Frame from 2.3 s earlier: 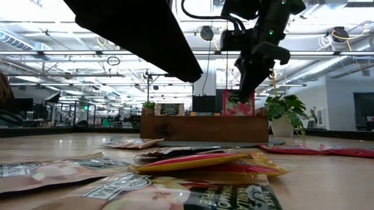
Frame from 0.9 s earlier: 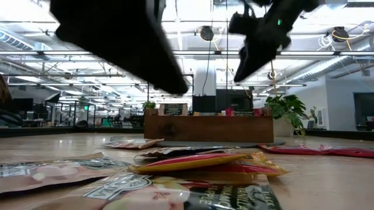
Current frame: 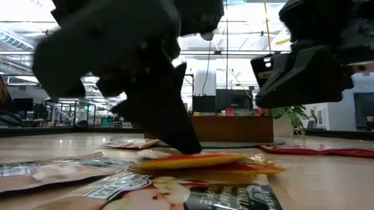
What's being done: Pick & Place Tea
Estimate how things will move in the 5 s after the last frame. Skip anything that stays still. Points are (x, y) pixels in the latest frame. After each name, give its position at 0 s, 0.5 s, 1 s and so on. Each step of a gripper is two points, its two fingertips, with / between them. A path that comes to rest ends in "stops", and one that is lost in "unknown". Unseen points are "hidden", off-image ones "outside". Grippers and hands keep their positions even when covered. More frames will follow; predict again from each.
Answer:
wooden tea box: (209, 128) (209, 128) (209, 128) (209, 128) (208, 128) (210, 128) (214, 128) stops
yellow-orange tea packet: (191, 160) (181, 156) (169, 159) (171, 159) (179, 158) (194, 156) (198, 155) (199, 155) (204, 155) (218, 157) (209, 156)
yellow-orange tea packet: (228, 166) (228, 166) (229, 166) (230, 166) (230, 165) (233, 165) (235, 166) (236, 167) (241, 168) (248, 167) (254, 170)
beige apple tea packet: (174, 154) (154, 151) (137, 149) (136, 150) (135, 150) (131, 150) (127, 149) stops
left gripper: (193, 153)/(199, 150) (169, 152)/(174, 149) (147, 143)/(153, 140) (138, 132)/(144, 129) (140, 144)/(147, 140) (159, 160)/(165, 156) (170, 159)/(177, 155) (171, 159)/(178, 155) (179, 158)/(185, 154) (198, 156)/(204, 152) (199, 113)/(206, 109)
right gripper: (259, 105)/(257, 79) (258, 108)/(256, 82) (264, 107)/(257, 85) (251, 108)/(245, 88) (217, 122)/(230, 111) (213, 138)/(239, 143) (227, 135)/(244, 137) (255, 135)/(251, 119) (247, 143)/(257, 124) (233, 147)/(248, 135) (230, 147)/(245, 135)

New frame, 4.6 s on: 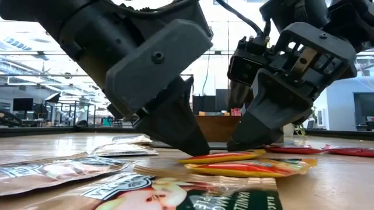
yellow-orange tea packet: (221, 157) (209, 156) (207, 155) (204, 148) (200, 146) (199, 144) (198, 143) (205, 142) (215, 123) (214, 78) (214, 47)
yellow-orange tea packet: (250, 167) (254, 170) (257, 169) (269, 168) (274, 169) (275, 169) (275, 169) (275, 169) (273, 169) (270, 168) (268, 167)
left gripper: (202, 156)/(208, 152) (198, 121)/(205, 116) (198, 154)/(204, 149) (210, 167)/(217, 161) (212, 166)/(219, 161) (193, 159)/(201, 153) (152, 147)/(159, 142) (160, 157)/(166, 153) (159, 153)/(167, 149) (140, 140)/(147, 135) (122, 125)/(130, 120)
right gripper: (230, 148)/(247, 137) (230, 147)/(245, 135) (232, 149)/(245, 134) (238, 155)/(243, 127) (235, 145)/(240, 122) (233, 144)/(238, 122) (233, 143)/(238, 123) (231, 135)/(238, 127) (227, 107)/(238, 116) (225, 67)/(234, 73) (223, 40)/(229, 43)

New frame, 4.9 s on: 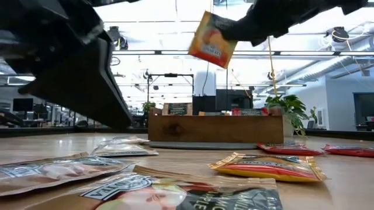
yellow-orange tea packet: (214, 40) (213, 89) (211, 98) (211, 93) (217, 100) (218, 109) (216, 117) (216, 123) (216, 124) (216, 124) hidden
beige apple tea packet: (57, 172) (57, 172) (57, 172) (57, 172) (57, 172) (57, 172) (57, 172) (57, 172) (57, 172) (57, 172) (79, 170)
left gripper: (123, 128)/(131, 123) (120, 109)/(126, 104) (121, 109)/(127, 104) (121, 109)/(127, 104) (121, 109)/(127, 104) (121, 109)/(128, 104) (122, 108)/(128, 103) (108, 108)/(116, 102) (59, 123)/(70, 116) (15, 138)/(29, 130) outside
right gripper: (224, 33)/(230, 36) (218, 84)/(222, 83) (216, 95)/(220, 94) (217, 89)/(220, 87) (223, 96)/(225, 94) (224, 106)/(227, 103) (222, 113)/(225, 110) (214, 108)/(225, 108) (198, 92)/(223, 99) (184, 84)/(219, 99) (187, 115)/(217, 130)

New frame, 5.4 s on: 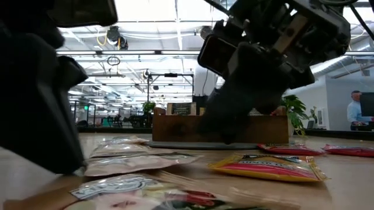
yellow-orange tea packet: (268, 167) (268, 167) (268, 167) (268, 167) (268, 167) (268, 167) (268, 167) (269, 167) (271, 167) (273, 167) (277, 169)
beige apple tea packet: (138, 164) (150, 163) (156, 162) (162, 161) (167, 160) (169, 159) (171, 158) (176, 157) (180, 157) (185, 157) (189, 156)
beige apple tea packet: (140, 198) (133, 198) (132, 199) stops
beige apple tea packet: (123, 150) (119, 151) (112, 152) (105, 154) (99, 155) stops
red tea packet: (290, 149) (295, 149) (297, 150) (299, 150) stops
left gripper: (69, 173)/(81, 167) (87, 172)/(98, 163) (106, 172)/(117, 165) (125, 173)/(137, 166) (140, 172)/(152, 166) (141, 166)/(151, 160) (142, 160)/(150, 155) (145, 160)/(154, 154) (150, 160)/(158, 154) (154, 161)/(162, 155) (157, 161)/(166, 155)
right gripper: (200, 131)/(228, 142) (207, 132)/(237, 146) (212, 137)/(229, 138) (216, 142)/(221, 131) (219, 146)/(215, 125) (217, 146)/(214, 124) (214, 146)/(213, 124) (216, 146)/(214, 129) (219, 146)/(216, 136) (222, 146)/(218, 142) (219, 149)/(218, 145)

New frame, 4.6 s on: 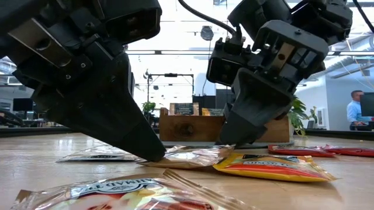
yellow-orange tea packet: (273, 167) (278, 169) (283, 171) (288, 172) stops
beige apple tea packet: (186, 157) (189, 155) (190, 147) (180, 105) (170, 64) (176, 77) (183, 90) (186, 103) (182, 114) stops
left gripper: (155, 161)/(163, 155) (158, 161)/(167, 155) (136, 152)/(145, 145) (90, 128)/(99, 122) (74, 115)/(83, 109) (73, 115)/(82, 109) (72, 115)/(81, 110) (72, 115)/(82, 110) (75, 115)/(84, 109) stops
right gripper: (222, 146)/(219, 143) (218, 149)/(217, 146) (216, 141)/(217, 137) (202, 97)/(204, 94) (184, 58)/(186, 55) (189, 72)/(191, 69) (194, 85)/(195, 82) (196, 98)/(197, 95) (193, 111)/(195, 108) (187, 111)/(185, 107) (187, 110)/(184, 104)

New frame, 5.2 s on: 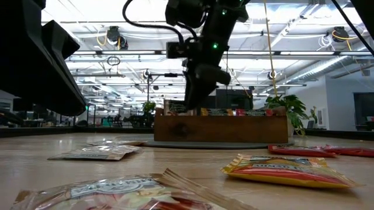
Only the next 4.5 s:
left gripper: (75, 115)/(84, 109) (78, 113)/(87, 106) (110, 92)/(117, 87) (139, 75)/(145, 71) (160, 78)/(165, 76) (164, 96)/(168, 94) (168, 109)/(171, 107) (175, 98)/(178, 96) (178, 94)/(182, 92) (166, 89)/(170, 87)
right gripper: (189, 110)/(186, 104) (186, 80)/(184, 76) (222, 71)/(218, 60) (258, 65)/(252, 48) (284, 74)/(281, 54) (287, 81)/(282, 59) (288, 82)/(282, 61) (288, 83)/(282, 62) (289, 84)/(282, 63) (290, 86)/(283, 66)

